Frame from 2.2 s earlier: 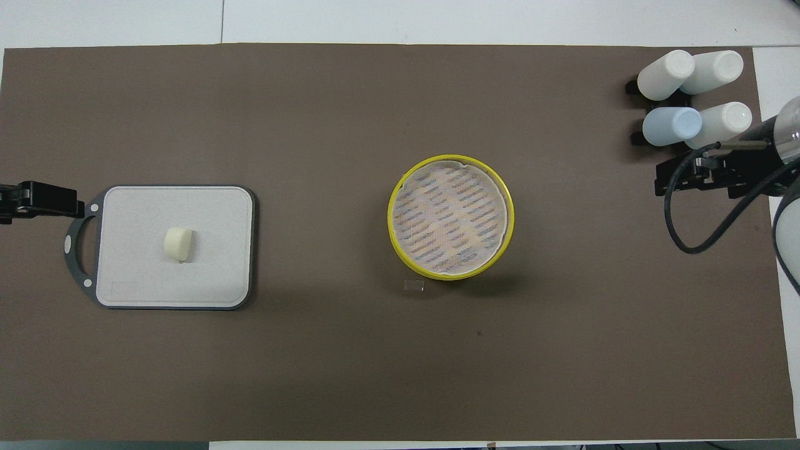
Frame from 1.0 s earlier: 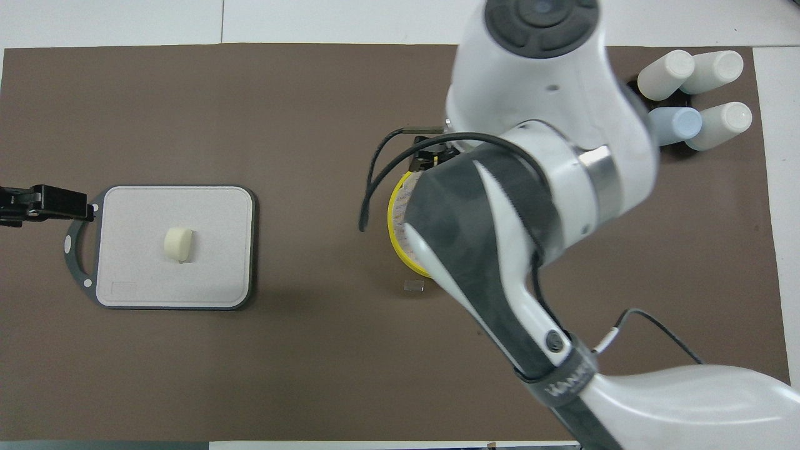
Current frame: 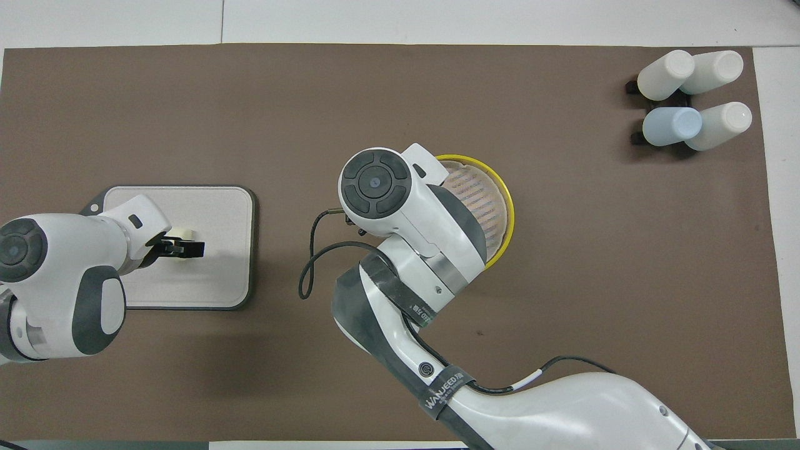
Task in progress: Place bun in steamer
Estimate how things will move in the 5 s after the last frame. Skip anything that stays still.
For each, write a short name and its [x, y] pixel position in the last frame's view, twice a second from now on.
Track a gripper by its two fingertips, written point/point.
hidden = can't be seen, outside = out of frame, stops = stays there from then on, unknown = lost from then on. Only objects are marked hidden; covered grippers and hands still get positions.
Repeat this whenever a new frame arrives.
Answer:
small white bun: [179, 244] [179, 244] [181, 244] [178, 236] [211, 216] [309, 202] hidden hidden hidden hidden hidden
yellow-rimmed steamer lid: [450, 216] [450, 216] [462, 212] [470, 209] hidden [755, 174] [748, 201] [748, 211] [749, 212] [748, 210] [722, 195]
robot's left gripper: [197, 245]/[152, 240] [204, 245]/[161, 237] [200, 244]/[168, 238] [185, 241]/[180, 240] [209, 195]/[203, 195] [350, 194]/[344, 195] [443, 218]/[437, 219] [445, 208]/[436, 210] [458, 207]/[421, 214] [461, 204]/[415, 213] [440, 191]/[392, 204]
robot's right gripper: [420, 219]/[372, 220] [408, 221]/[377, 222] [394, 222]/[390, 222] [428, 200]/[423, 200] [588, 171]/[583, 172] [715, 194]/[710, 196] [696, 219]/[692, 220] [697, 227]/[693, 228] [698, 227]/[693, 228] [700, 227]/[696, 228] [669, 216]/[664, 217]

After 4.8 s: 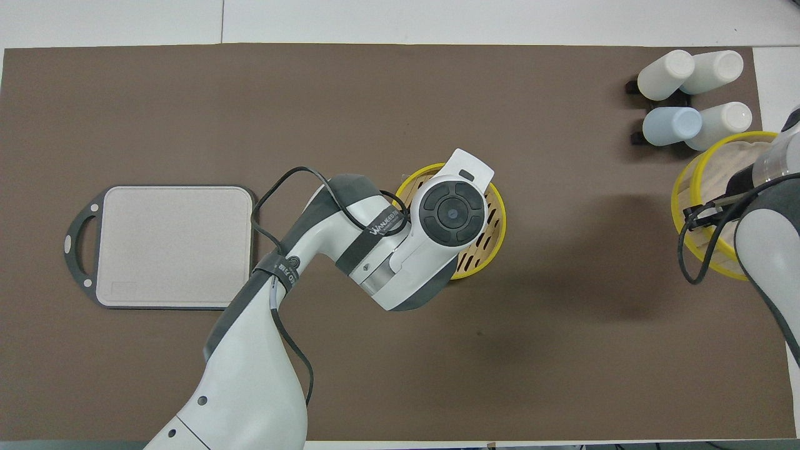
yellow-rimmed steamer lid: [746, 206] [691, 180] hidden [470, 198] [459, 201] [454, 205] [454, 208] [453, 210] [451, 214] stops
robot's left gripper: [458, 203]/[412, 213] [377, 174]/[323, 188] [201, 157]/[136, 167] [111, 182]/[44, 184] [110, 199]/[43, 201] [107, 203]/[40, 206] [102, 205]/[36, 208] [99, 205]/[34, 210] stops
robot's right gripper: [695, 222]/[690, 223] [624, 198]/[619, 200] [472, 190]/[467, 191] [400, 207]/[396, 208] [393, 205]/[389, 205] [395, 211]/[391, 211] [395, 213]/[390, 213] [395, 213]/[389, 213] [392, 219]/[387, 219] [392, 222]/[386, 223] [444, 192]/[405, 188]

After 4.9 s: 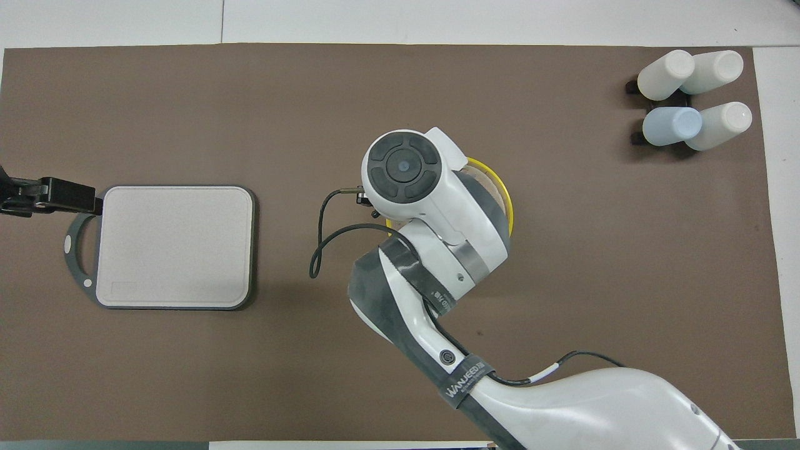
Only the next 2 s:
robot's right gripper: [417, 205]/[389, 204] [596, 167]/[534, 162] [695, 182]/[627, 177] [719, 202]/[653, 198] [737, 197]/[672, 194]

